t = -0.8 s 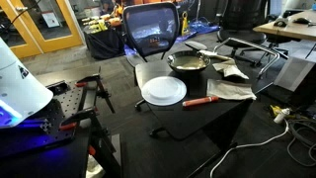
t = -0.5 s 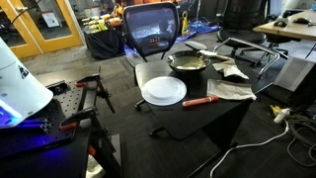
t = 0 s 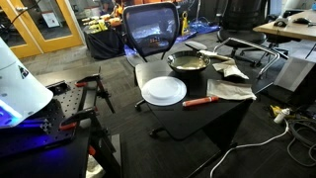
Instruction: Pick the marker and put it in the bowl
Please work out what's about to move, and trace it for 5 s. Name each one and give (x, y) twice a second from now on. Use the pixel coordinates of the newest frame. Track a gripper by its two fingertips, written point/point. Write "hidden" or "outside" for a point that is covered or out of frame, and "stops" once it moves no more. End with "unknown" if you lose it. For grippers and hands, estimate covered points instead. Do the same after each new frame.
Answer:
orange marker: (200, 101) (200, 101) (200, 101) (200, 101) (200, 101) (200, 101) (200, 101) (203, 93) (207, 79) (211, 64) (197, 51)
gripper: outside (196, 33)/(182, 28) (196, 62)/(183, 51) (199, 81)/(187, 68) (204, 95)/(192, 81) (207, 103)/(196, 88) (208, 108)/(197, 94) (206, 106)/(201, 100) (209, 98)/(207, 95) (217, 67)/(214, 65) (200, 45)/(196, 44)

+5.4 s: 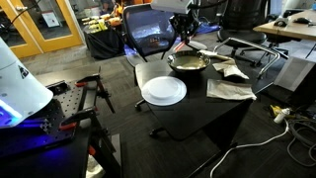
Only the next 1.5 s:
orange marker: (184, 43) (180, 51) (185, 59) (190, 65)
gripper: (187, 43)/(184, 43) (184, 52)/(180, 51) (189, 55)/(185, 55) (196, 57)/(186, 55)

